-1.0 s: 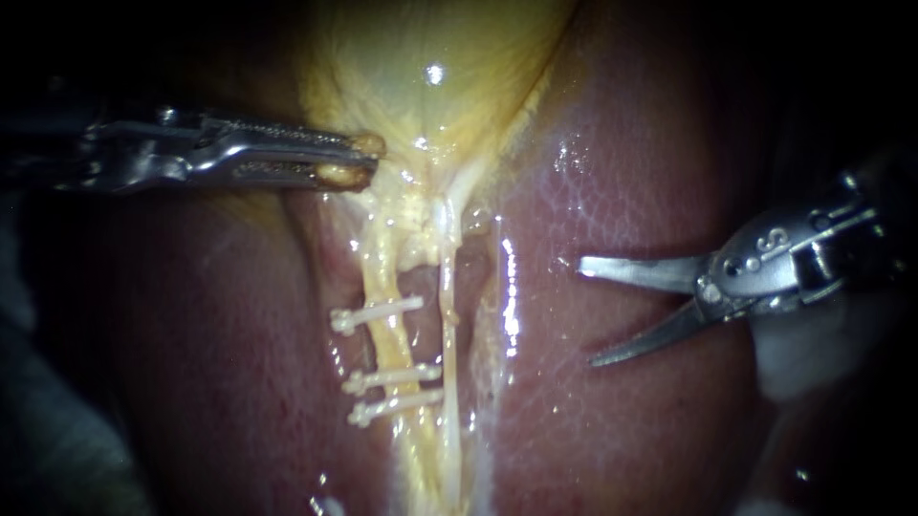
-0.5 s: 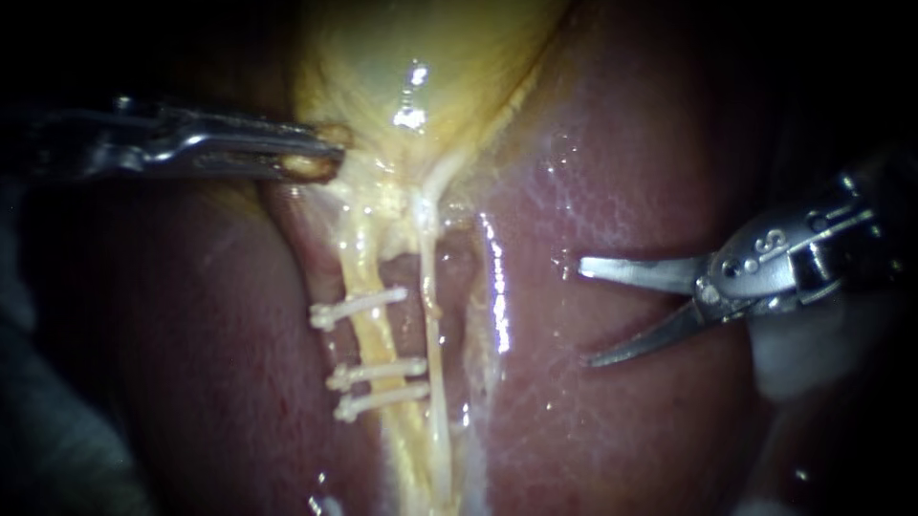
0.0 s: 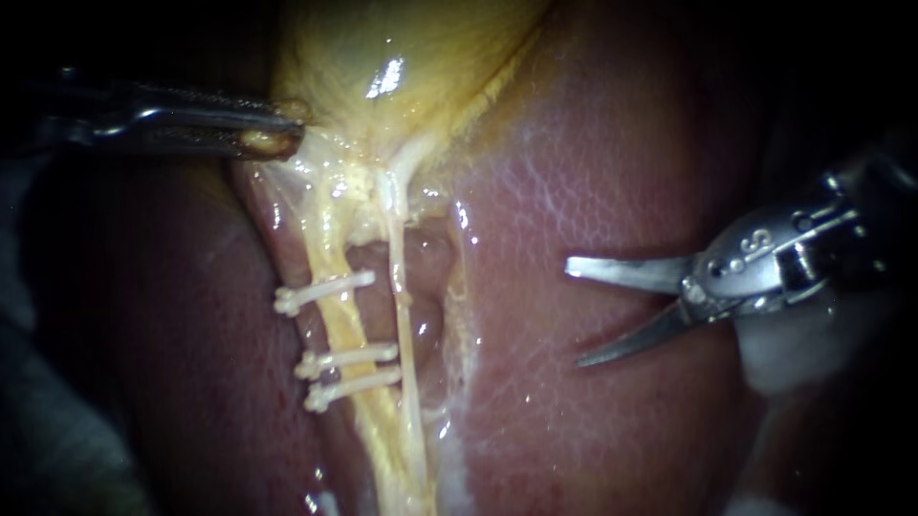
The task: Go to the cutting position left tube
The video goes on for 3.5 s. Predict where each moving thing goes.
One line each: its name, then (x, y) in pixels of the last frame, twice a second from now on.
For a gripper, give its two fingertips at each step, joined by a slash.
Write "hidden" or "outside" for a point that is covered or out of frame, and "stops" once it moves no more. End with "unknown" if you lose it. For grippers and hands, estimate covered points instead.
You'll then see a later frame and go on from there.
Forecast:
yellowish tube with three clips: (350, 344) (350, 344) (350, 344) (350, 344) (350, 344) (347, 344) (336, 345) (326, 345)
right gripper: (567, 265)/(575, 364) (459, 298)/(463, 390) (424, 302)/(428, 385) (388, 306)/(393, 380) (357, 310)/(365, 378) (314, 317)/(313, 383) (255, 317)/(264, 381) (229, 314)/(242, 382)

